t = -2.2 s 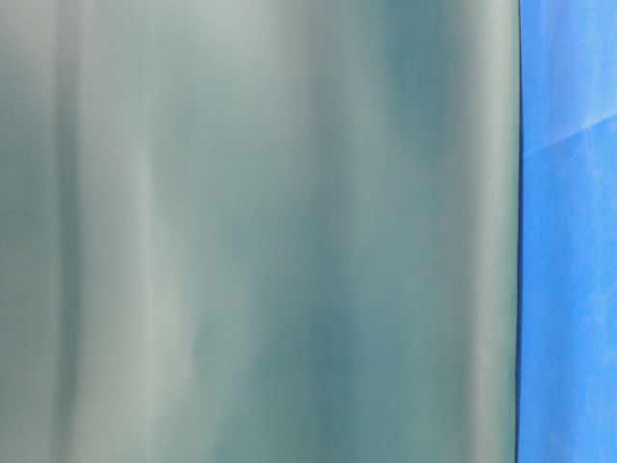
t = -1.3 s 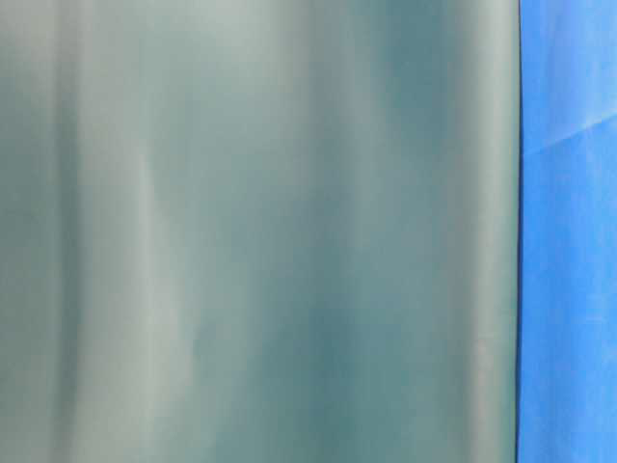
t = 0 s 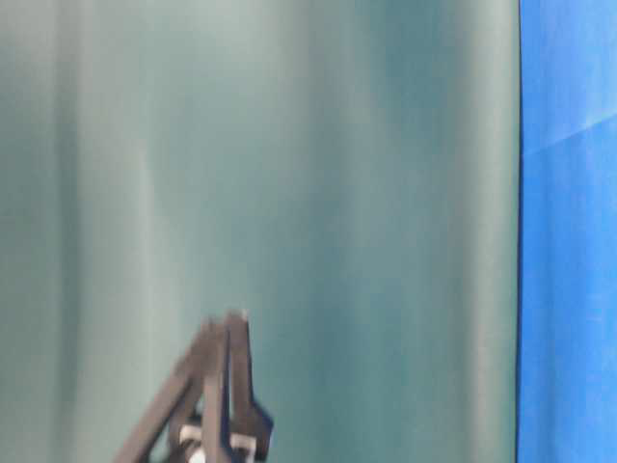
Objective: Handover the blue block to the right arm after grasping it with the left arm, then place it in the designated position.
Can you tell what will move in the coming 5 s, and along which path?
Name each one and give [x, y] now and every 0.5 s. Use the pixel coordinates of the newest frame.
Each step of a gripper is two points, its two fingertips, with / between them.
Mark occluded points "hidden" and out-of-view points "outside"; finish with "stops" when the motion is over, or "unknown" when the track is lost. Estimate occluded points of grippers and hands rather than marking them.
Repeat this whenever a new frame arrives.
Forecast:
robot's left gripper: [220, 329]/[194, 346] [246, 237]/[226, 230] [303, 208]/[297, 200] [374, 225]/[386, 217] [377, 227]/[390, 220] [377, 228]/[390, 221] [386, 229]/[402, 222] [498, 229]/[544, 219] outside outside outside

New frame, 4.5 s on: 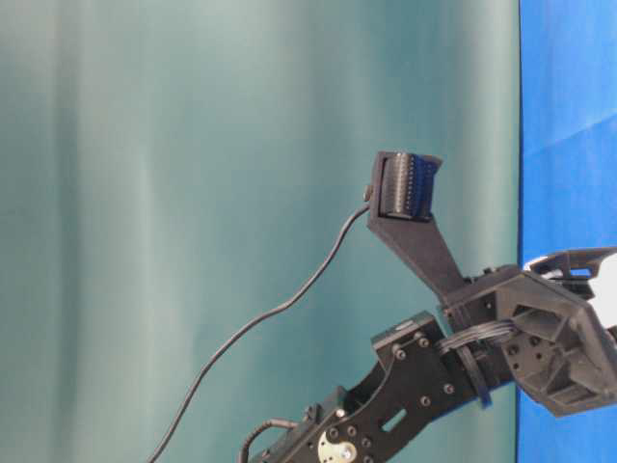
blue block: hidden hidden [603, 268] [489, 275] [358, 286] [293, 294] [293, 295] [293, 295] [256, 282] [219, 294] [186, 316]
robot's left gripper: outside outside outside [468, 250]/[489, 250] [356, 255]/[360, 255] [312, 269]/[311, 271] [312, 269]/[311, 272] [312, 269]/[311, 271] [287, 256]/[282, 257] [171, 292]/[148, 300] [159, 305]/[134, 315]

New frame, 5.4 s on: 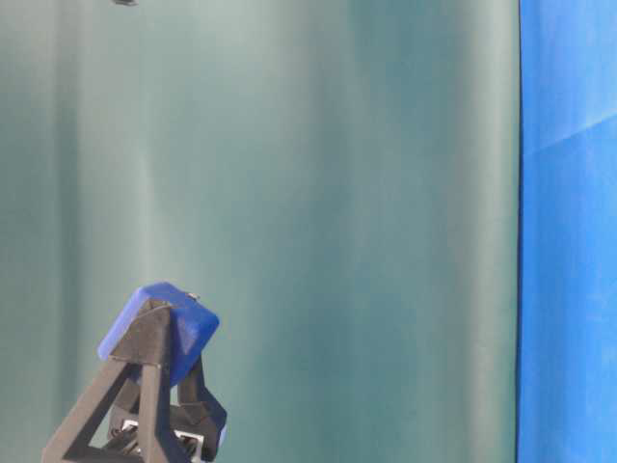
robot's right gripper: outside outside outside outside outside outside outside [167, 123]/[42, 136] [174, 264]/[51, 268] [188, 319]/[66, 322] [162, 321]/[100, 325]

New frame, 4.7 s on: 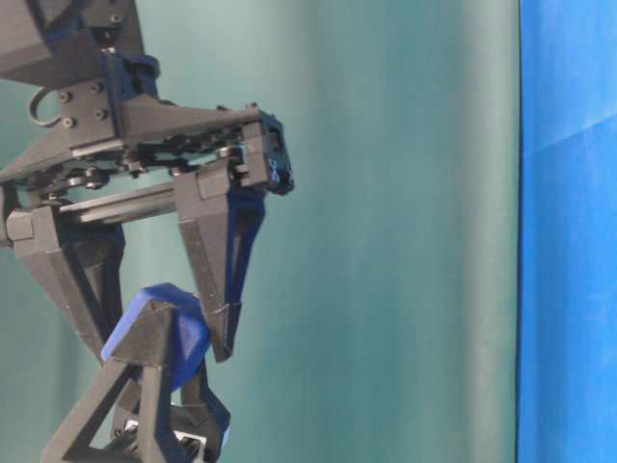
blue block: [160, 337] [160, 338] [168, 286] [176, 234] [173, 168] [158, 97] [160, 92] [162, 87] stops
robot's left gripper: [164, 307]/[138, 317] [163, 307]/[135, 318] [166, 304]/[115, 325] [161, 307]/[109, 329] [159, 321]/[106, 347] stops
robot's right gripper: [174, 319]/[98, 324] [165, 320]/[104, 325] [171, 320]/[111, 325] [177, 284]/[116, 292] [172, 113]/[113, 130] [162, 78]/[108, 99] [134, 73]/[129, 96] [119, 64]/[139, 86] stops

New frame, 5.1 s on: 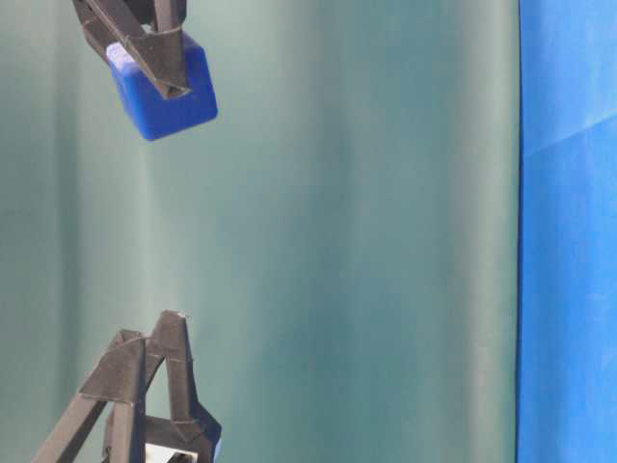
blue block: [163, 85] [238, 53] [275, 36] [280, 33] [280, 33] [287, 34] [408, 118] [528, 201] [615, 278] hidden hidden
robot's left gripper: [156, 322]/[103, 352] [156, 322]/[103, 352] [154, 322]/[101, 351] [154, 322]/[101, 351] [154, 322]/[101, 351] [154, 322]/[101, 351] [154, 322]/[101, 351] [150, 320]/[96, 349] [146, 314]/[91, 342] stops
robot's right gripper: [120, 64]/[141, 85] [202, 49]/[215, 70] [257, 28]/[265, 49] [258, 28]/[266, 48] [259, 28]/[266, 48] [268, 32]/[275, 53] [375, 146]/[371, 155] [507, 239]/[488, 238] outside/[600, 323] outside outside

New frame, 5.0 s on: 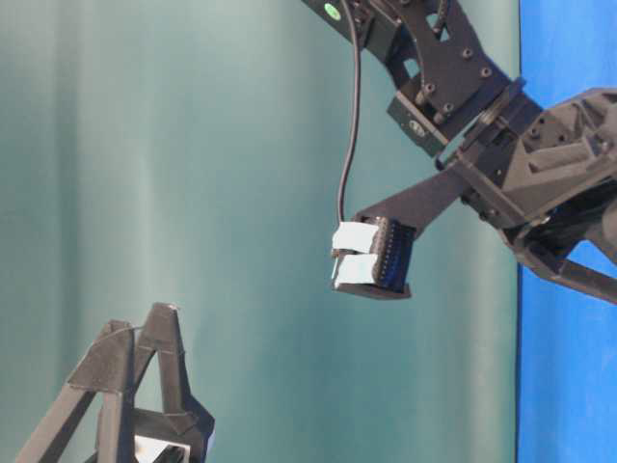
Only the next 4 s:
robot's right gripper: outside outside [529, 301]/[500, 281] [277, 148]/[298, 159] [162, 22]/[207, 58] [146, 15]/[193, 52] [139, 13]/[185, 50] [137, 7]/[183, 46] [136, 7]/[182, 46]

